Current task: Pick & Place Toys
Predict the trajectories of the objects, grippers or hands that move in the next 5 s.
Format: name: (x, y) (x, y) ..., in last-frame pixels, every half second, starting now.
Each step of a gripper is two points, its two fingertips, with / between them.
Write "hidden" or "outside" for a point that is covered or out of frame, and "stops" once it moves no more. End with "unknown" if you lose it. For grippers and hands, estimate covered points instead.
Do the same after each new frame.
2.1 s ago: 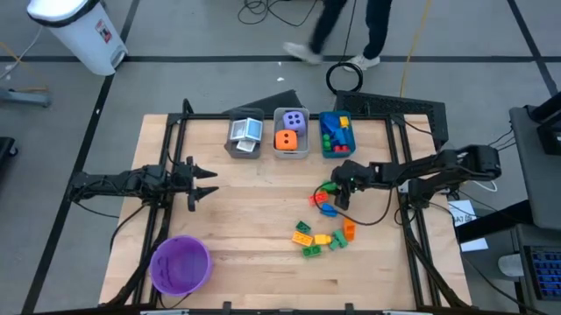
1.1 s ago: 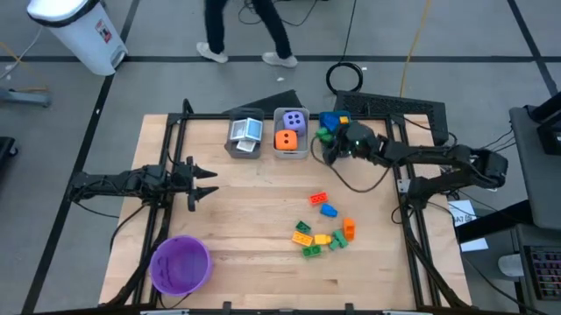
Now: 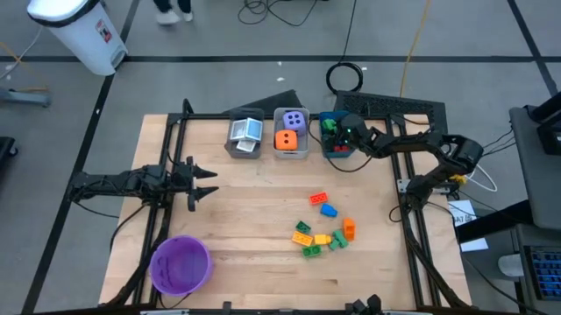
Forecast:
red toy brick: (318, 199) (318, 199) (318, 199) (318, 199) (318, 199) (319, 199) (322, 202) (326, 201) (331, 202) (331, 200) (329, 192)
robot's right gripper: (326, 129)/(333, 126) (325, 130)/(333, 127) (325, 131)/(333, 127) (320, 130)/(331, 122) (308, 166)/(313, 152) (310, 208)/(310, 193) (313, 208)/(313, 194) (317, 204)/(317, 190) (325, 207)/(326, 195) (329, 207)/(330, 196) (326, 199)/(328, 192)

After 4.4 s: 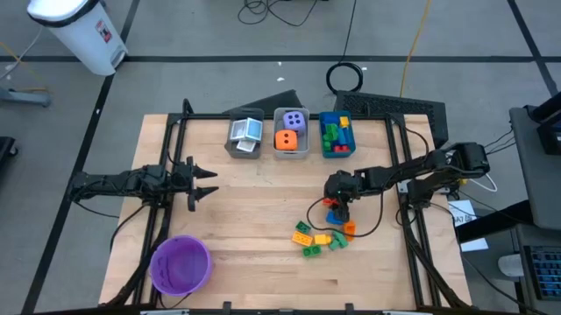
red toy brick: (331, 200) (330, 199) (329, 164) (336, 130) (339, 117) stops
robot's right gripper: (329, 207)/(330, 196) (327, 203)/(328, 196) (324, 167)/(327, 161) (330, 127)/(336, 123) (337, 120)/(343, 116) (335, 122)/(342, 118) (331, 122)/(340, 115) (324, 163)/(330, 151) (344, 216)/(349, 205) (347, 225)/(355, 215) (346, 230)/(355, 220)

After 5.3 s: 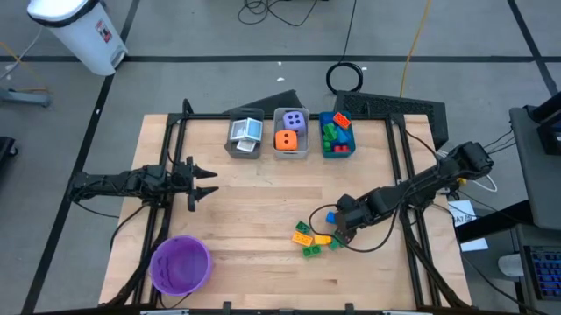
orange toy block: hidden hidden hidden (347, 211) (336, 169) (330, 139) (328, 136) (328, 138) stops
robot's right gripper: (345, 229)/(354, 220) (348, 229)/(353, 222) (350, 223)/(355, 217) (349, 211)/(354, 206) (337, 171)/(342, 167) (333, 134)/(339, 131) (331, 135)/(337, 132) (331, 137)/(337, 134) (326, 135)/(336, 130) (317, 141)/(326, 132) (311, 196)/(311, 182)

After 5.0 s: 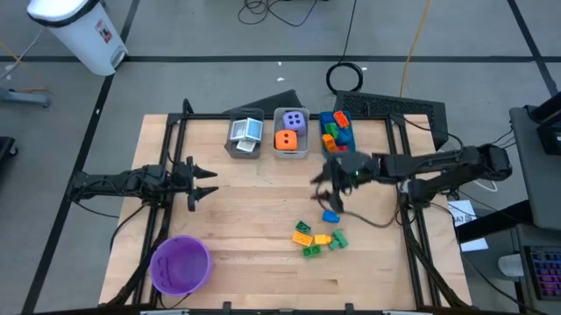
sea-green toy brick: (340, 238) (340, 238) (340, 238) hidden hidden hidden hidden (337, 210) (334, 171) (342, 137) (338, 136)
robot's right gripper: (311, 196)/(311, 182) (336, 234)/(337, 220) (343, 248)/(344, 234) (341, 244)/(344, 231) (336, 234)/(340, 222) (338, 230)/(340, 223) (341, 232)/(342, 227) (337, 215)/(338, 210) (333, 177)/(336, 173) (341, 144)/(345, 141) (339, 144)/(342, 141)

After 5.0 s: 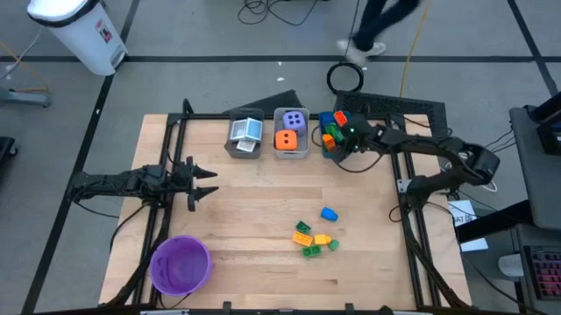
blue toy block: (329, 214) (329, 214) (329, 214) (329, 214) (329, 214) (329, 214) (329, 214) (327, 207) (325, 171) (328, 139) (336, 124)
robot's right gripper: (339, 144)/(342, 141) (338, 146)/(342, 143) (334, 146)/(342, 140) (322, 170)/(327, 160) (322, 217)/(323, 200) (325, 223)/(327, 207) (324, 219)/(326, 206) (324, 213)/(325, 206) (320, 175)/(324, 169) (321, 136)/(326, 132) (333, 122)/(339, 119)

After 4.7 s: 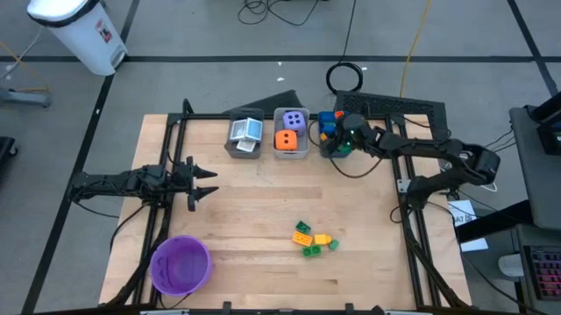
blue toy block: (330, 129) (339, 122) (335, 122) stops
robot's right gripper: (325, 131)/(330, 127) (335, 122)/(341, 119) (330, 125)/(336, 122) (328, 124)/(337, 120) (327, 121)/(339, 114) (308, 168)/(310, 156) (330, 241)/(323, 226) (340, 251)/(333, 237) (336, 250)/(329, 236) (338, 252)/(332, 240) (338, 249)/(334, 242)

